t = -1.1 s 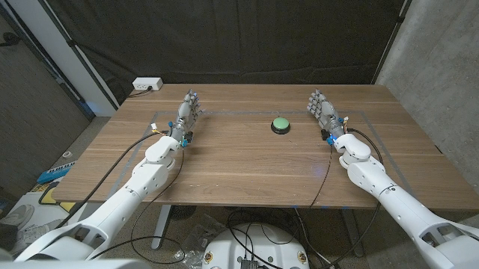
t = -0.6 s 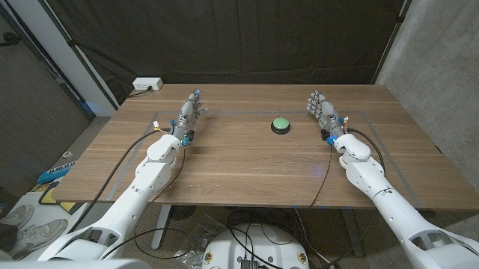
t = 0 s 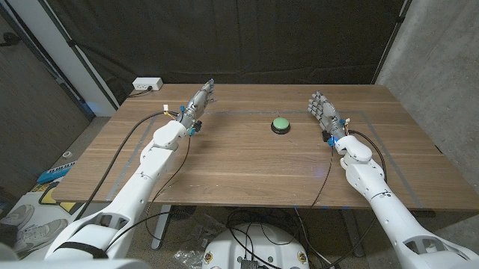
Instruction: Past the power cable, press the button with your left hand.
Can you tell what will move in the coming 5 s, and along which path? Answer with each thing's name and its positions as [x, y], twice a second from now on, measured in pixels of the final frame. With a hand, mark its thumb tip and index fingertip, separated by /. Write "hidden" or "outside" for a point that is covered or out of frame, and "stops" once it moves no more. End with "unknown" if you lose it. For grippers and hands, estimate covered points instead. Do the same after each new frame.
left robot hand: [216, 100]/[213, 80] [232, 95]/[230, 79] [247, 91]/[246, 77] [263, 86]/[263, 76] [270, 96]/[273, 85] [275, 106]/[281, 93] [278, 114]/[283, 102] [277, 121]/[284, 108] [277, 126]/[284, 114] [278, 131]/[284, 120] [281, 130]/[286, 121]

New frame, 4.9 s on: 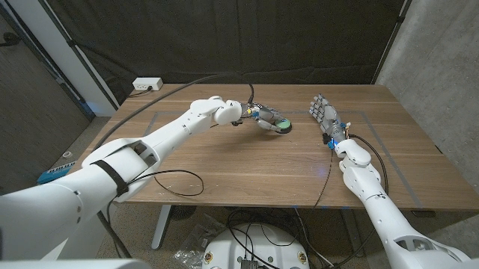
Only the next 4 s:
left robot hand: [280, 131]/[286, 121] [283, 127]/[286, 122] [282, 127]/[285, 121] [280, 130]/[286, 120] [278, 129]/[286, 117] [280, 122]/[286, 110] [280, 113]/[284, 100] [275, 103]/[277, 88] [264, 93]/[265, 78]

